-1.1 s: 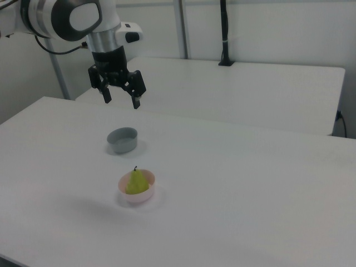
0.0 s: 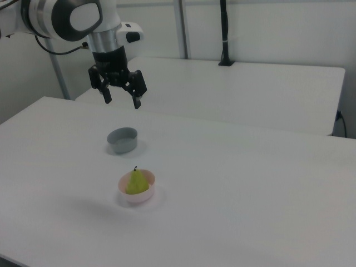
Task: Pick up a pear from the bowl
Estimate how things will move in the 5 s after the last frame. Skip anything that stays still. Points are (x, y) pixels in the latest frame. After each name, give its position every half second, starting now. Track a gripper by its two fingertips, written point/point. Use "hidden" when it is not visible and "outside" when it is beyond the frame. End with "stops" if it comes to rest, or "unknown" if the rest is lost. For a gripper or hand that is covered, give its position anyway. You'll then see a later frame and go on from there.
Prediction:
green pear: (137, 184) (137, 184) (137, 184) (137, 184) (137, 184) (137, 184) (137, 182) (136, 178) (136, 167) (134, 140) (158, 146)
gripper: (138, 107)/(111, 103) (140, 111)/(110, 111) (139, 133)/(110, 132) (146, 157)/(119, 156) (146, 171)/(119, 170) (147, 178)/(122, 177) (144, 182)/(129, 181) (144, 181)/(129, 180) (142, 166)/(126, 166) (141, 136)/(125, 136) (158, 119)/(142, 120)

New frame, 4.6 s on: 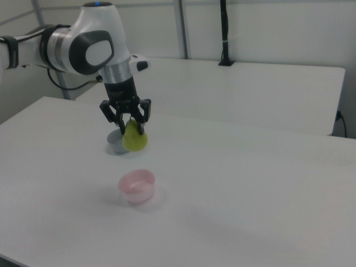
green pear: (134, 137) (161, 147) (189, 157) (209, 183) (219, 197) (220, 201) (222, 205) stops
gripper: (142, 133)/(126, 133) (162, 118)/(145, 120) (197, 150)/(178, 151) (219, 178)/(201, 177) (228, 198)/(210, 196) (231, 201)/(213, 200) (234, 199)/(211, 196) (237, 180)/(206, 176) (210, 143)/(179, 139) (174, 119)/(145, 112) (139, 105)/(113, 99)

